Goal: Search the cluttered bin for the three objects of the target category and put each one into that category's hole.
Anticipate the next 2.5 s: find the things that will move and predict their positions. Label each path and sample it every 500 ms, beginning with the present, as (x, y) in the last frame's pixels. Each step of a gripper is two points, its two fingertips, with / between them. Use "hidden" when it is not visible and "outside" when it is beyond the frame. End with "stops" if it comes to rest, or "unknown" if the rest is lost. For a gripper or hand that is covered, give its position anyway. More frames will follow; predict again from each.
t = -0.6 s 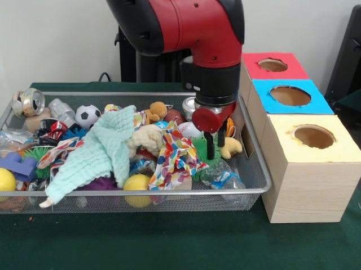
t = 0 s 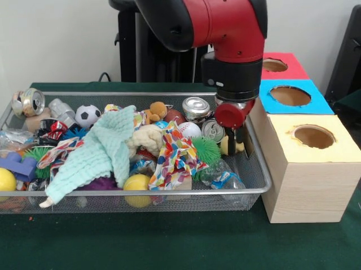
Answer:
crushed clear plastic bottle with blue label: (224, 181) (224, 181) (224, 181) (224, 181) (230, 179) (235, 177)
green spiky ball: (204, 152) (204, 152) (204, 152) (204, 152) (203, 158) (204, 161)
gripper: (240, 145)/(235, 155) (246, 142)/(241, 152) (244, 150)/(238, 159) (230, 158)/(222, 167) (209, 172)/(200, 182) (212, 181)/(202, 191)

